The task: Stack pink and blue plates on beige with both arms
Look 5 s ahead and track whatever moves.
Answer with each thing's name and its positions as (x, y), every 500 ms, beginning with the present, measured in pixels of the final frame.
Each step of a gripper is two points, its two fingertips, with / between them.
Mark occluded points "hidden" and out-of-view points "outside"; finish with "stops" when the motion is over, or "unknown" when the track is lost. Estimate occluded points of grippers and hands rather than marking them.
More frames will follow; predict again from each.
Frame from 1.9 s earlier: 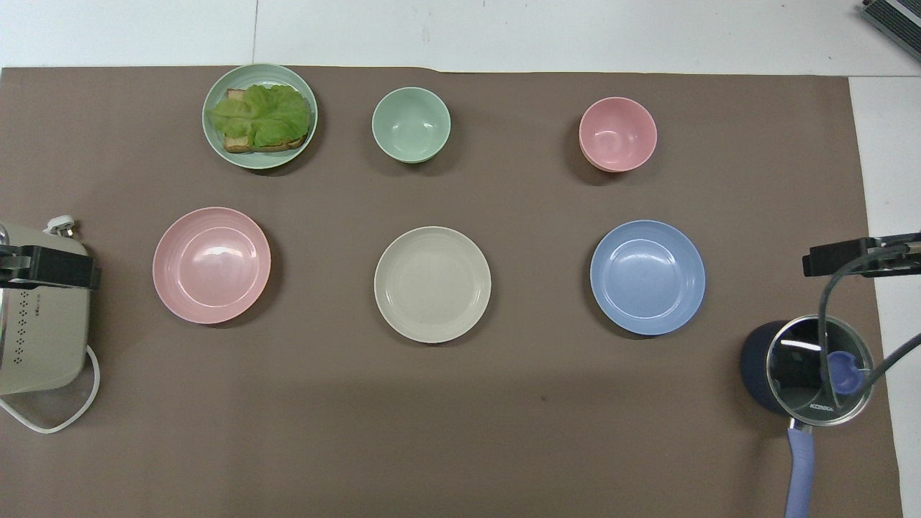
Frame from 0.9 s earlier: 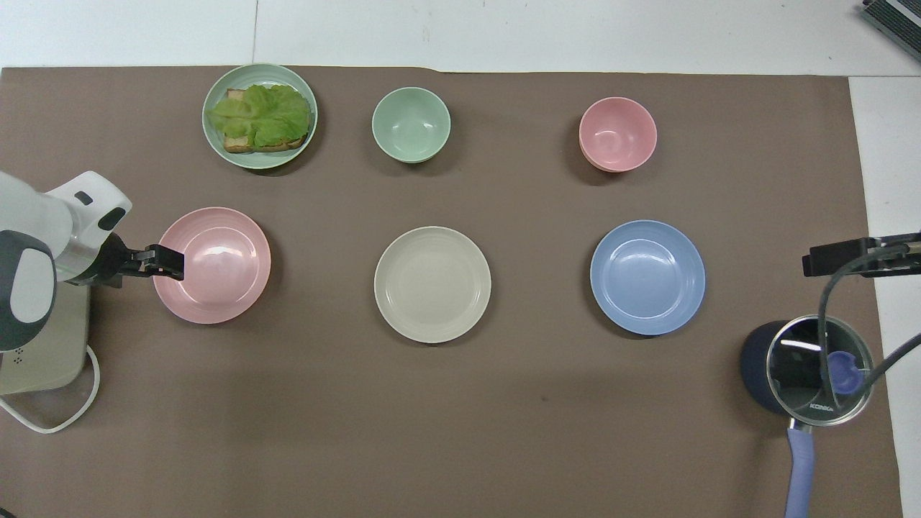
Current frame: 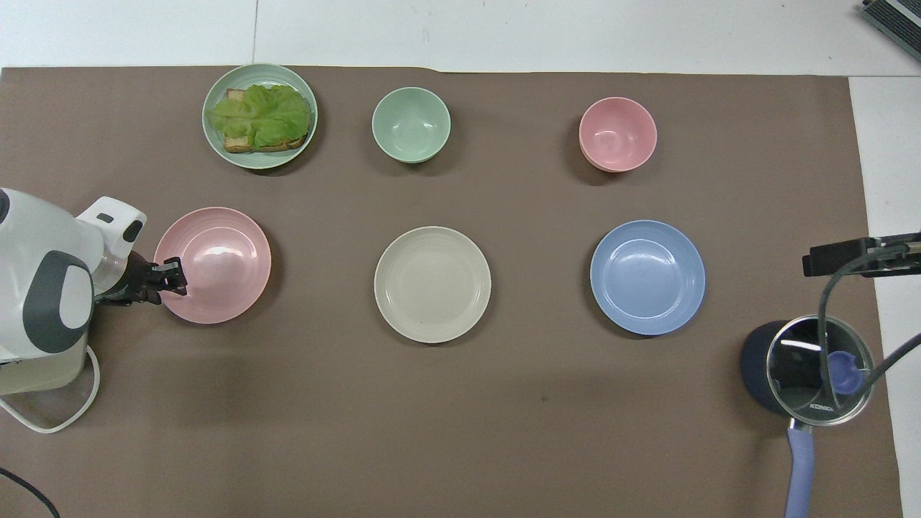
pink plate: (212, 265) (231, 274) (268, 268) (338, 273) (416, 306) (433, 294) (432, 285) stops
robot's left gripper: (183, 286)/(156, 296) (169, 294)/(165, 295) (204, 273)/(202, 274) (284, 280)/(282, 281) (355, 307)/(353, 307) (375, 299)/(372, 299) (390, 292)/(356, 298) (342, 245)/(288, 259) (205, 225)/(135, 233) (119, 247)/(35, 252) (122, 248)/(40, 254)

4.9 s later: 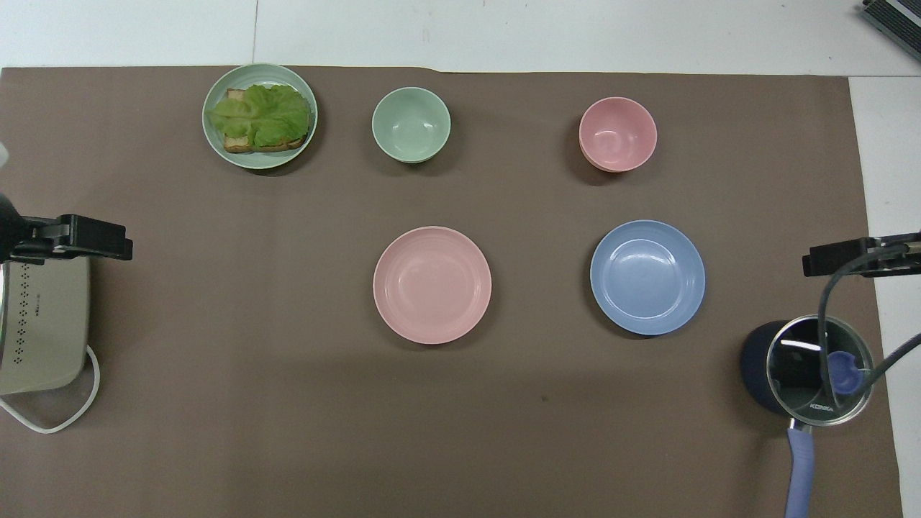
robot's left gripper: (122, 248)/(40, 254) (122, 248)/(40, 254) (122, 248)/(40, 254) (104, 247)/(22, 255) (97, 253)/(14, 257) stops
robot's right gripper: (895, 263)/(812, 266) (895, 263)/(812, 266) (895, 263)/(812, 266) (895, 263)/(812, 266) (895, 263)/(812, 266) (813, 247)/(743, 255) (740, 245)/(683, 254) (724, 257)/(673, 265) (720, 265)/(674, 274) (702, 272)/(685, 275) (698, 270)/(695, 271)

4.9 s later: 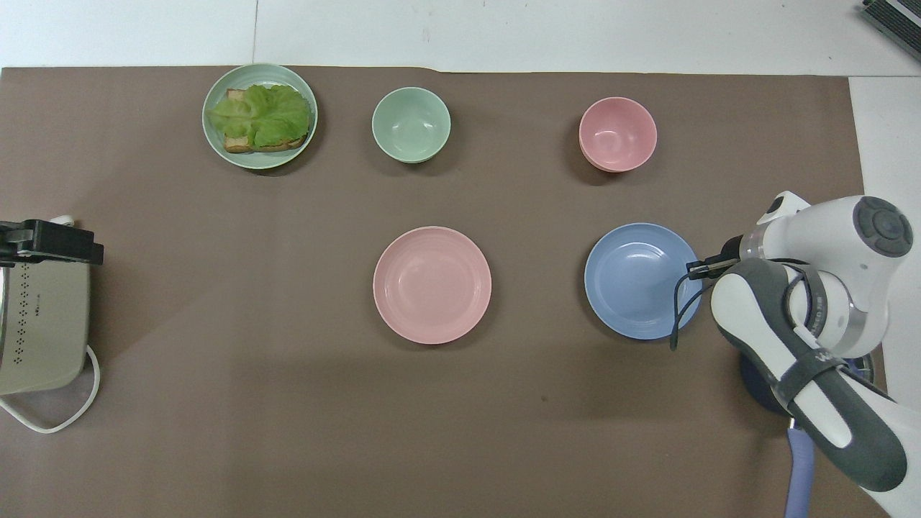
blue plate: (643, 281) (631, 274) (563, 278) (480, 284) (447, 285) (431, 288) stops
robot's right gripper: (696, 271)/(692, 272) (696, 264)/(693, 264) (627, 275)/(624, 275) (543, 281)/(541, 281) (510, 281)/(507, 281) (492, 286)/(489, 286) (498, 285)/(483, 286) (533, 259)/(487, 262) (672, 224)/(613, 221) (782, 232)/(716, 222) (911, 258)/(831, 253)

